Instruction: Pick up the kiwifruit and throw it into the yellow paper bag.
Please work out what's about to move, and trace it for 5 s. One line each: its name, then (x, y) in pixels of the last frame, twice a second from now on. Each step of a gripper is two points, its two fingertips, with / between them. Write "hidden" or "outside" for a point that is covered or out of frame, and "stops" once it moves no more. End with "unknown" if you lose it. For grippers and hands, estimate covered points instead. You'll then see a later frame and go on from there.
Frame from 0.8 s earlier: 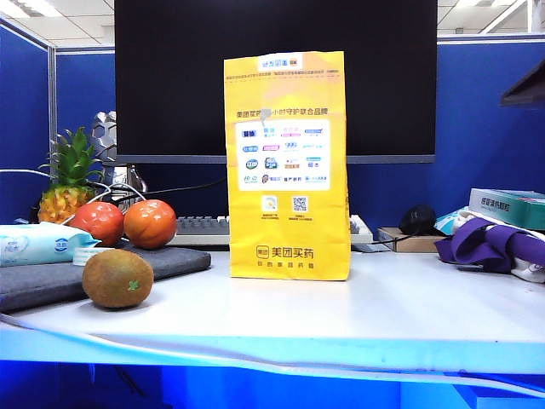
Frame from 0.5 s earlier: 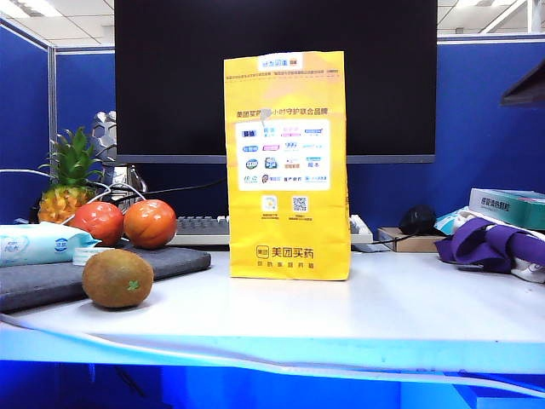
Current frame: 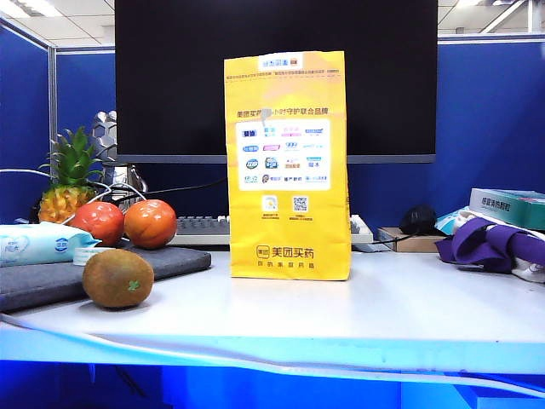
brown kiwifruit: (118, 279) (118, 279) (118, 279) (118, 279) (120, 278) (148, 268) (183, 173) hidden (299, 55) hidden hidden
left gripper: outside (0, 98)/(54, 84) (42, 212)/(111, 188) (61, 247)/(138, 235) (83, 265)/(160, 260) (125, 249)/(166, 247) (167, 153)/(192, 149) outside (277, 36)/(308, 34) outside outside
right gripper: outside (441, 54)/(451, 0) (389, 127)/(359, 53) (386, 123)/(358, 49) (383, 118)/(357, 42) (379, 107)/(356, 32) (381, 92)/(358, 25) (399, 11)/(383, 0) outside outside outside

